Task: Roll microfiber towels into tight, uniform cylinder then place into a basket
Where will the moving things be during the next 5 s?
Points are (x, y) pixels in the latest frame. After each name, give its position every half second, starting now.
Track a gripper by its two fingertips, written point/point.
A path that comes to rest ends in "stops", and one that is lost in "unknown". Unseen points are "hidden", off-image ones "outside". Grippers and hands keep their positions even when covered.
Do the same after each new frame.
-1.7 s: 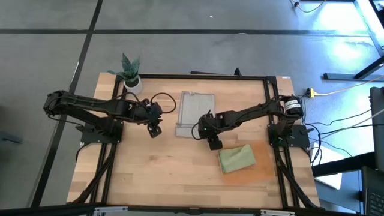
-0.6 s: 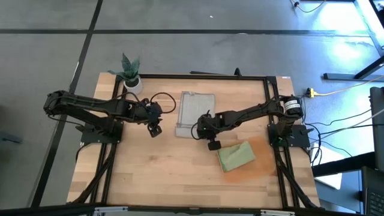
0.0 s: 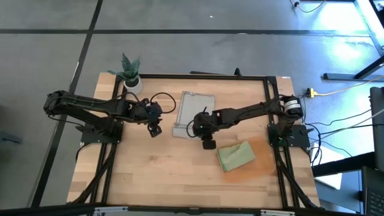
robot's left gripper: (161, 117)/(162, 120) (161, 117)/(162, 120) (161, 117)/(162, 120) (170, 128)/(170, 131) (173, 135)/(173, 138) (173, 140)/(172, 143) stops
robot's right gripper: (199, 137)/(198, 132) (197, 144)/(197, 136) (197, 137)/(197, 131) (197, 137)/(197, 136) (197, 139)/(197, 139) (196, 128)/(196, 128) (203, 122)/(203, 122) (203, 120)/(204, 119) (200, 117)/(203, 113) (205, 125)/(208, 121) (205, 122)/(207, 118)

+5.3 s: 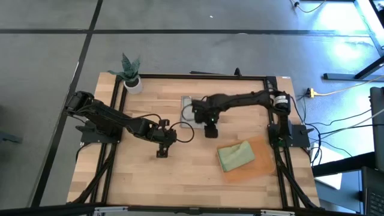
gray microfiber towel: (199, 112) (199, 112) (199, 112) (199, 112) (198, 113) (196, 127) (197, 126) (197, 122) (197, 120) stops
robot's left gripper: (172, 140)/(172, 143) (173, 139)/(172, 142) (173, 139)/(172, 142) (173, 139)/(173, 142) (173, 139)/(173, 142) (173, 139)/(173, 142) (173, 139)/(173, 142) (173, 139)/(173, 142) (182, 128)/(182, 130) (188, 131)/(188, 134) (187, 122)/(188, 124)
robot's right gripper: (207, 130)/(207, 125) (206, 129)/(205, 123) (206, 129)/(206, 123) (206, 129)/(205, 123) (205, 128)/(204, 127) (207, 141)/(206, 141) (206, 133)/(206, 133) (204, 122)/(204, 122) stops

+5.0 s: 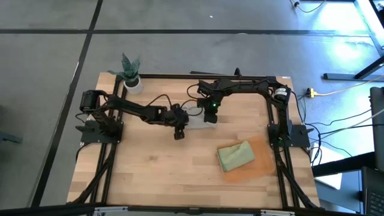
gray microfiber towel: (199, 118) (200, 118) (200, 119) (198, 117) (196, 115) (194, 114) (195, 113) (199, 115) (202, 121) (202, 125) (202, 125)
robot's left gripper: (187, 122)/(188, 124) (188, 114)/(189, 117) (188, 122)/(188, 125) (188, 125)/(188, 127) (188, 127)/(188, 130) (188, 129)/(188, 131) (186, 131)/(186, 134) (181, 120)/(181, 123) (182, 124)/(182, 127) (182, 126)/(182, 129) (183, 128)/(183, 131)
robot's right gripper: (205, 122)/(205, 121) (207, 123)/(207, 123) (206, 121)/(206, 121) (203, 115)/(203, 115) (201, 113)/(201, 112) (197, 105)/(198, 105) (200, 106)/(200, 106) (209, 116)/(209, 115) (206, 126)/(206, 126) stops

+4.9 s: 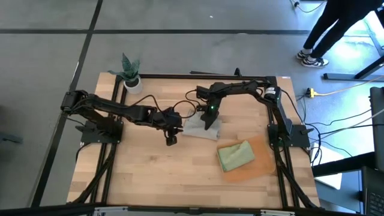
robot's left gripper: (182, 128)/(182, 131) (184, 130)/(184, 133) (187, 132)/(187, 135) (191, 127)/(191, 130) (190, 130)/(190, 133) (189, 126)/(189, 128) (186, 133)/(186, 135) (186, 134)/(185, 136) (182, 131)/(182, 133) (183, 135)/(183, 138) (183, 135)/(183, 137)
robot's right gripper: (206, 130)/(206, 130) (207, 129)/(207, 129) (207, 129)/(207, 129) (207, 129)/(208, 129) (205, 129)/(205, 129) (205, 129)/(205, 129) (206, 124)/(206, 124) (203, 118)/(203, 118) (208, 124)/(208, 124) (206, 125)/(207, 125) (205, 131)/(205, 131)

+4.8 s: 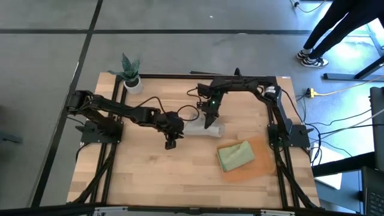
robot's left gripper: (183, 135)/(183, 138) (183, 134)/(183, 137) (183, 134)/(183, 137) (183, 135)/(183, 138) (184, 135)/(184, 137) (185, 134)/(185, 137) (191, 144)/(190, 146) (193, 133)/(193, 135) (193, 133)/(193, 136) (191, 132)/(191, 135) (189, 139)/(189, 140)
robot's right gripper: (206, 128)/(206, 128) (206, 132)/(206, 132) (207, 128)/(207, 128) (209, 137)/(209, 137) (210, 139)/(210, 139) (211, 132)/(211, 132) (210, 133)/(210, 133) (210, 133)/(210, 133) (210, 134)/(210, 132) (212, 134)/(213, 131) (213, 140)/(213, 137)

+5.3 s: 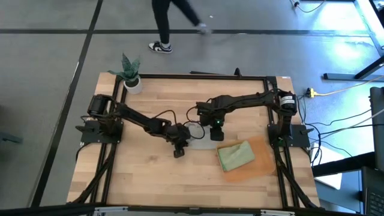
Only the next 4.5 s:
gray microfiber towel: (202, 136) (199, 141) (195, 143) (197, 142) (196, 142) (195, 142) (194, 142) (191, 142) stops
robot's left gripper: (185, 146)/(185, 147) (182, 152)/(182, 153) (181, 155)/(181, 156) (180, 149)/(180, 150) (178, 147)/(178, 148) (177, 147)/(178, 148) (178, 144)/(178, 146) (174, 144)/(174, 146) (167, 138)/(167, 141) (166, 137)/(166, 140)
robot's right gripper: (214, 135)/(213, 131) (214, 137)/(214, 133) (203, 130)/(203, 126) (206, 141)/(205, 136) (207, 154)/(204, 149) (203, 155)/(201, 150) (202, 154)/(200, 149) stops

